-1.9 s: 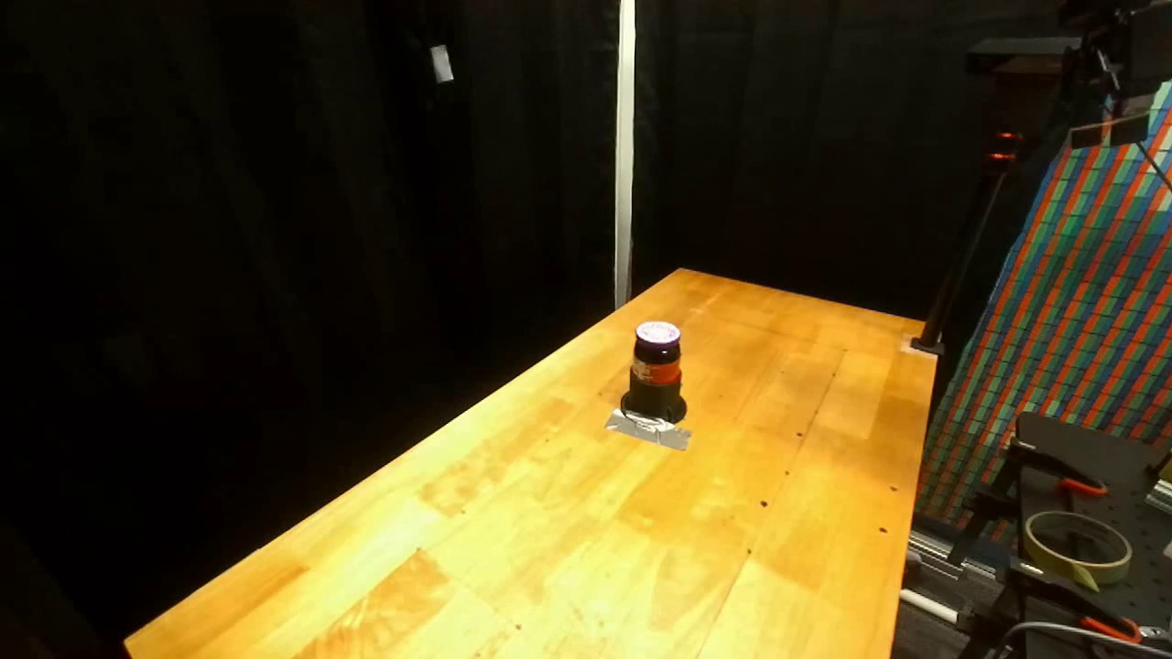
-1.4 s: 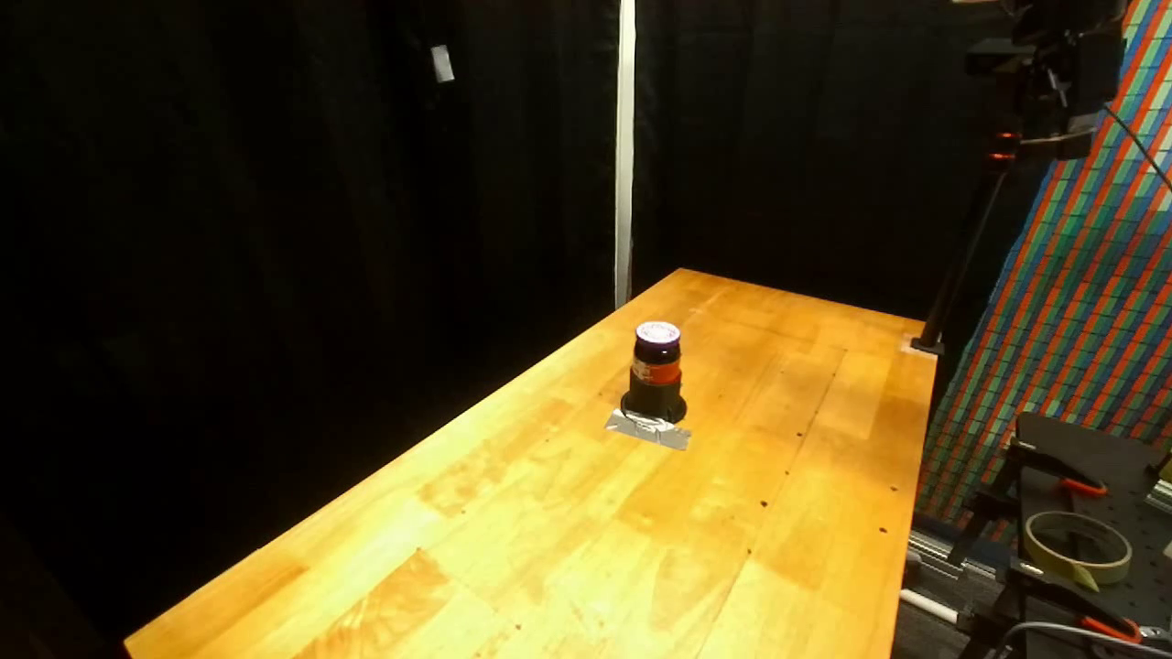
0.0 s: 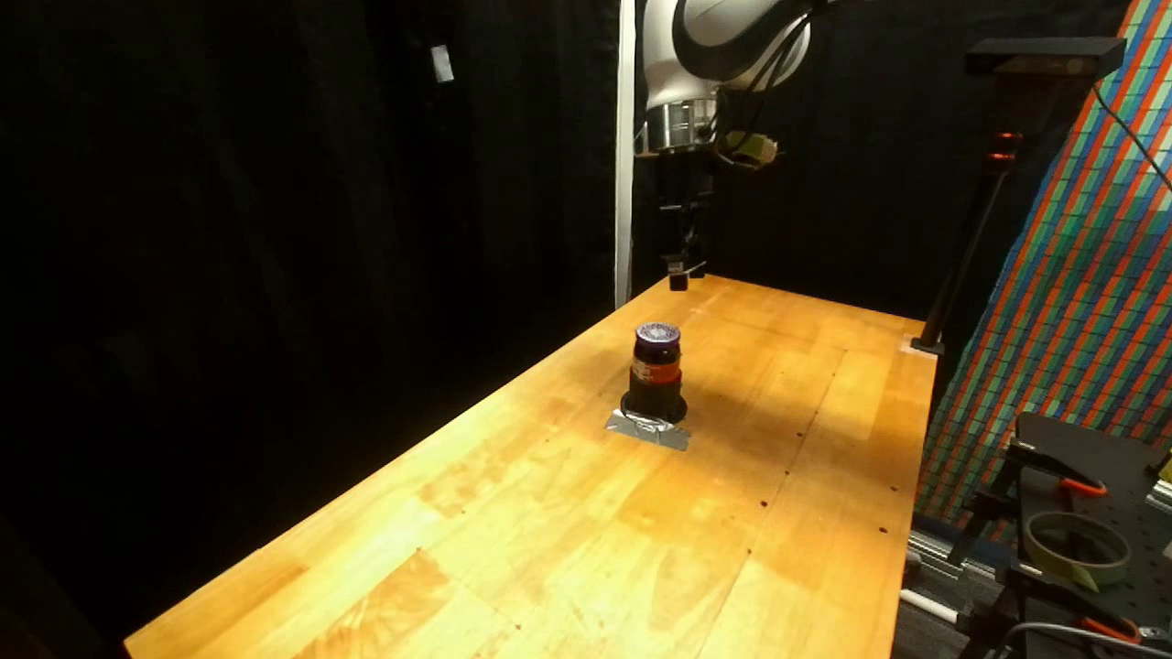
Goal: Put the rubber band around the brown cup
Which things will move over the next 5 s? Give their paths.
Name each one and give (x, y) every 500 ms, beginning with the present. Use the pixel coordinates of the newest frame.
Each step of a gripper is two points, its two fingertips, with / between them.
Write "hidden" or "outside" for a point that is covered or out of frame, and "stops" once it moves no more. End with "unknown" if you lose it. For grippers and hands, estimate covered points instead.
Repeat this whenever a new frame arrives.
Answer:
thin rubber band: (687, 271) (653, 290) (646, 307) (643, 319) (643, 333) (643, 337) (645, 336) (653, 336) (663, 338) (670, 343) (674, 349)
gripper: (699, 276)/(683, 289) (666, 291)/(645, 308) (659, 307)/(638, 326) (658, 319)/(637, 337) (658, 334)/(638, 354) (660, 336)/(641, 356) (660, 331)/(640, 352) (670, 333)/(652, 354) (682, 337)/(665, 359) (690, 337)/(675, 361) (698, 342)/(690, 370)

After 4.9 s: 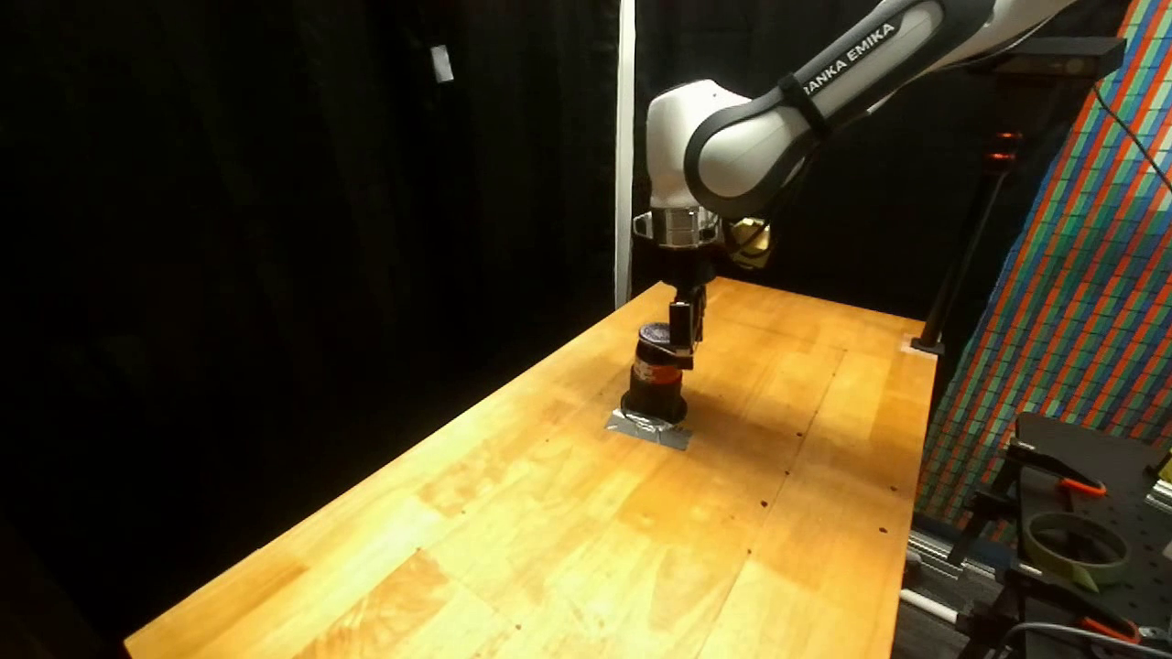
gripper: (696, 340)/(687, 367) (698, 345)/(693, 377) (690, 343)/(685, 379) (690, 343)/(686, 373) (688, 361)/(687, 369) (696, 358)/(695, 364) (701, 348)/(699, 354) (703, 343)/(701, 349) (707, 344)/(703, 351) (702, 333)/(698, 341) (709, 354)/(707, 359)

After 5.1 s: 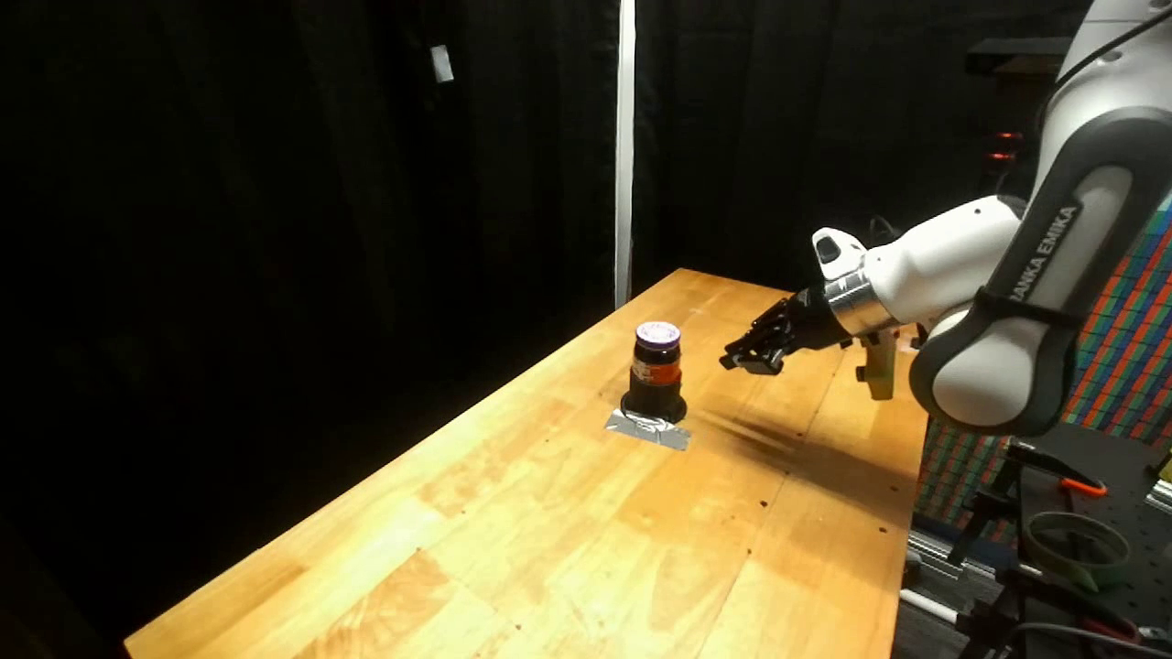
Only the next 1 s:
gripper: (724, 355)/(720, 365) (791, 359)/(788, 390) (833, 358)/(839, 391)

